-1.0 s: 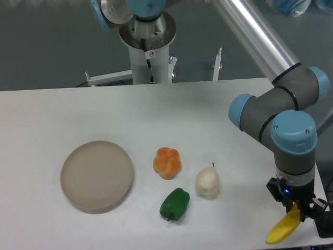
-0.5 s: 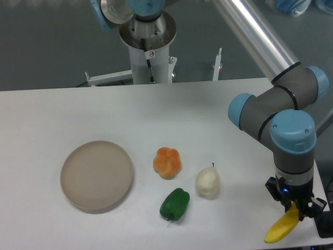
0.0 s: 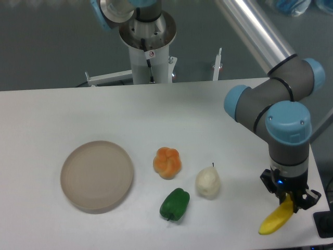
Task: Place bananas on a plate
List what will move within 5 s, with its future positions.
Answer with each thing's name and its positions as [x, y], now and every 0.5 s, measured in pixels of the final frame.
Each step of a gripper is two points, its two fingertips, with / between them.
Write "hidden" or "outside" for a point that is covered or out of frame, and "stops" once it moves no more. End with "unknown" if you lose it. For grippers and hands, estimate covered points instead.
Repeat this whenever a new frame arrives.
yellow banana: [285, 206] [264, 186] [208, 177] [156, 169] [119, 163] [113, 166] [106, 170] [103, 173] [104, 174] [104, 177] [104, 177]
gripper: [296, 210]/[288, 207] [274, 189]/[266, 185] [221, 173]/[214, 171] [150, 170]/[142, 169] [124, 162]/[118, 160] [115, 175]/[109, 173] [112, 173]/[106, 171] [110, 175]/[104, 172] [110, 176]/[104, 174] [111, 178]/[105, 175] [112, 180]/[104, 177]

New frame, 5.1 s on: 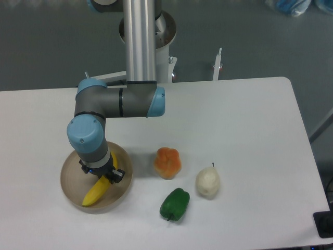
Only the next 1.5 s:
gripper: [112, 180]/[103, 177] [119, 183]/[94, 173] [145, 180]/[117, 171] [189, 171]/[161, 160]

